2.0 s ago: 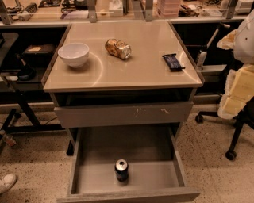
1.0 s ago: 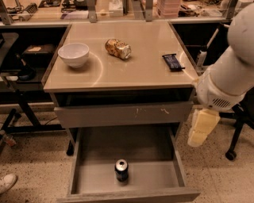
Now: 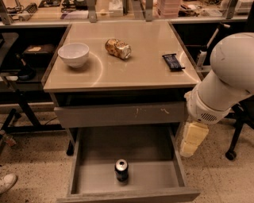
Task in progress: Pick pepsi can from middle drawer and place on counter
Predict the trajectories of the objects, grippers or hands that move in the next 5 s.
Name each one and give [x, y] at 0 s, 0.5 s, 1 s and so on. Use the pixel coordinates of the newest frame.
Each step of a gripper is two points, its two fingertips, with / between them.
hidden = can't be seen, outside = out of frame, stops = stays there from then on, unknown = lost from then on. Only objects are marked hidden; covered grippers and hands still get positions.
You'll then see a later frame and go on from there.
robot gripper: [185, 154]/[185, 96] [165, 166]/[171, 114] [146, 176]/[155, 129] [146, 176]/[155, 130] [143, 176]/[154, 132] [141, 176]/[152, 135] [140, 179]/[151, 140] [134, 182]/[144, 143] [129, 182]/[139, 145] [127, 182]/[137, 145] [126, 181]/[136, 146]

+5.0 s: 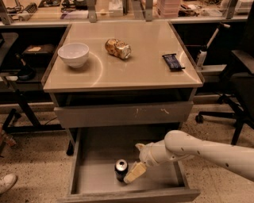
blue pepsi can: [121, 170] [121, 170] [121, 170] [121, 170] [121, 170] [121, 170] [121, 170] [122, 169] [122, 168] [122, 161] [123, 147]
robot gripper: [126, 181]/[136, 146] [124, 181]/[135, 146] [122, 182]/[132, 148] [121, 183]/[130, 149] [119, 181]/[127, 152] [118, 177]/[124, 154] [116, 174]/[120, 157] [116, 173]/[119, 158] [115, 172]/[119, 158] [113, 163]/[117, 152] [112, 148]/[116, 137]

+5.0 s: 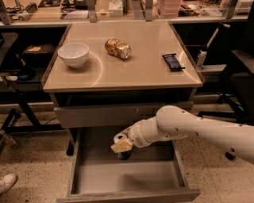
blue pepsi can: [123, 147] [125, 138] [127, 130] [130, 118] [129, 116] [132, 100] [137, 80] [141, 66] [140, 58] [137, 57] [137, 57]
robot gripper: [112, 148]/[116, 137] [113, 140]/[118, 127] [115, 131]/[121, 118] [118, 118]/[123, 106] [117, 117]/[122, 104] [120, 100]/[126, 87] [127, 80]/[132, 67] [131, 65]/[135, 52] [130, 56]/[135, 44] [128, 54]/[132, 43] [128, 54]/[132, 43]

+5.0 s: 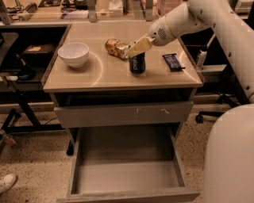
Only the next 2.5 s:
robot gripper: [128, 54]/[132, 43] [129, 55]/[132, 45] [129, 56]/[133, 45] [129, 56]/[133, 45] [129, 59]/[136, 44] [129, 61]/[138, 42]

